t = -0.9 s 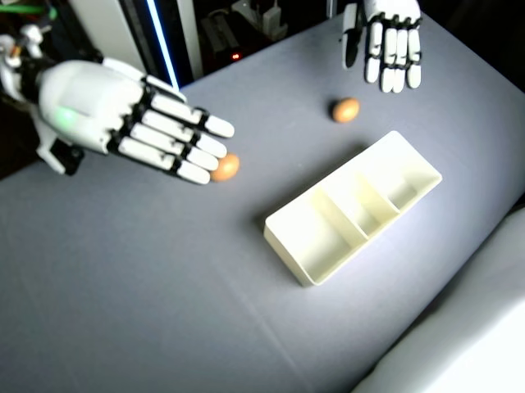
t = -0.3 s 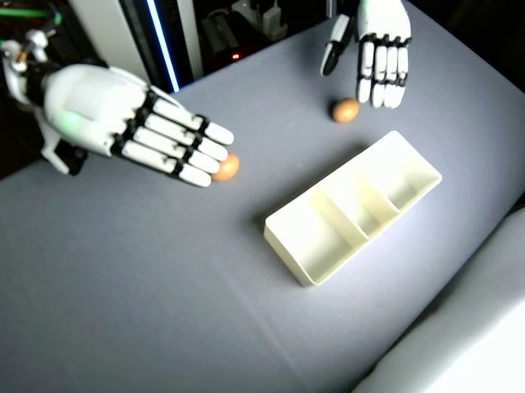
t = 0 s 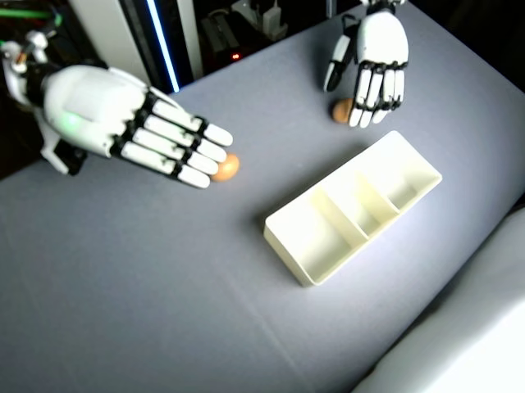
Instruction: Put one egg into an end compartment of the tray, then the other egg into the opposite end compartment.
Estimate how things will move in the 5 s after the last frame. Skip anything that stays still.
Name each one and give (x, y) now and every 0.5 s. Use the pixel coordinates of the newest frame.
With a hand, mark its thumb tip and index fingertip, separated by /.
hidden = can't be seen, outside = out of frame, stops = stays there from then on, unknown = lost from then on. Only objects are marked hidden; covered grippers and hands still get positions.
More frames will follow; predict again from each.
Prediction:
brown egg: (345, 110) (346, 97) (354, 91) (395, 111) (409, 158) (405, 187) stops
left robot hand: (183, 111)/(231, 141) (182, 113)/(229, 143) (181, 115)/(228, 144) (181, 114)/(229, 143) (181, 114)/(228, 143) (181, 116)/(230, 142) (188, 127)/(235, 147) (200, 143)/(241, 157) (221, 157)/(257, 166) (276, 165)/(317, 174) (306, 182)/(359, 202)
right robot hand: (328, 90)/(353, 125) (331, 88)/(349, 116) (340, 91)/(355, 114) (377, 113)/(401, 137) (382, 132)/(425, 165) (381, 122)/(425, 152) (384, 101)/(415, 125) (382, 86)/(405, 108) (378, 74)/(393, 96) (362, 74)/(379, 98) (350, 75)/(367, 101)

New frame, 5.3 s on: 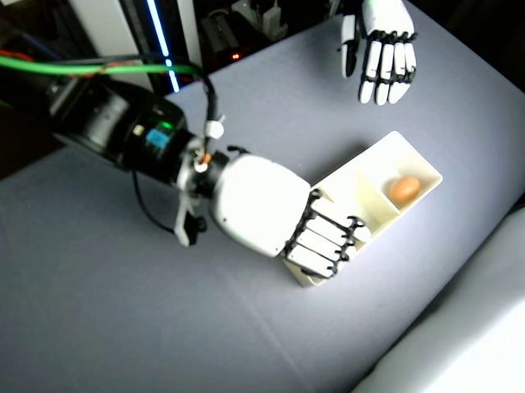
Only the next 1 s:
left robot hand: (302, 201)/(368, 237) (307, 112)/(362, 141) (310, 59)/(358, 84)
right robot hand: (346, 77)/(363, 102) (358, 67)/(390, 84) (366, 61)/(406, 73)

